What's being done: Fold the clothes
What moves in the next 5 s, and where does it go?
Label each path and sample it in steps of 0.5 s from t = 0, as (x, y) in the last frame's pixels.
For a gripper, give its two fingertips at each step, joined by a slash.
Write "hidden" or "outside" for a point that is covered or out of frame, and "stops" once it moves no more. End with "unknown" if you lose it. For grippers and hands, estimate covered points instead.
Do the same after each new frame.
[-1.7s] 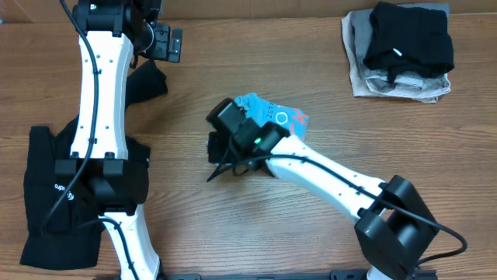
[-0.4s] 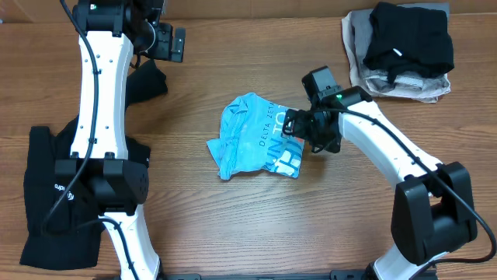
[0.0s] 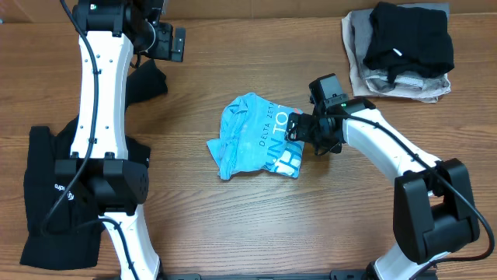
light blue printed T-shirt: (259, 137) (259, 137) (278, 140) (313, 145) (340, 150) (341, 150) (341, 151) (340, 153) (337, 146) (329, 121) (368, 85)
robot's left gripper: (142, 46)/(182, 50) (142, 46)/(182, 50) (142, 46)/(182, 50) (142, 46)/(182, 49) (142, 45)/(182, 49) (141, 43)/(182, 47) (131, 46)/(172, 48) (122, 47)/(163, 48) stops
robot's right gripper: (286, 136)/(319, 144) (292, 141)/(304, 143) (307, 145)/(307, 145) (351, 157)/(351, 157) (378, 158)/(391, 165) (345, 113)/(369, 120) (294, 128)/(329, 136) (306, 135)/(338, 142) (319, 146)/(322, 147) (323, 121)/(325, 121) (379, 67)/(381, 68)

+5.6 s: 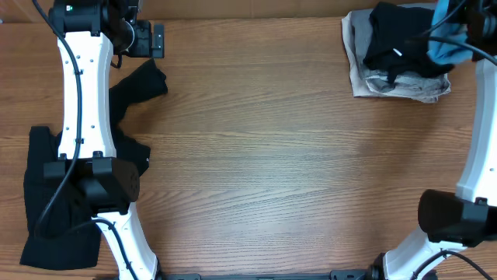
light blue printed T-shirt: (454, 33) (454, 32) (451, 31) (431, 30) (412, 29) (396, 29) (397, 31) stops
robot's left gripper: (122, 47)/(162, 47) (121, 43)/(162, 42) stops
robot's right gripper: outside (472, 4)/(474, 4) (457, 1)/(460, 1) (379, 19)/(420, 7) outside (421, 32)/(426, 33) (407, 61)/(409, 61) (441, 15)/(481, 30) (446, 40)/(492, 61) (442, 42)/(487, 63) (415, 19)/(467, 29)

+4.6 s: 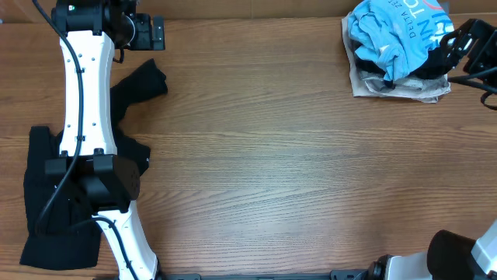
robot's left gripper: (122, 40)/(162, 38) (122, 40)/(162, 38) (122, 40)/(162, 38) (122, 40)/(162, 38) (122, 40)/(162, 38) (122, 40)/(162, 38) (122, 40)/(162, 38) (122, 40)/(162, 38) (117, 33)/(160, 32) (98, 87)/(149, 86) (133, 146)/(176, 150)
robot's right gripper: (440, 42)/(485, 62) (412, 20)/(465, 28) (381, 70)/(429, 67) (368, 125)/(413, 120) (359, 150)/(400, 145) (355, 158)/(394, 156) stops

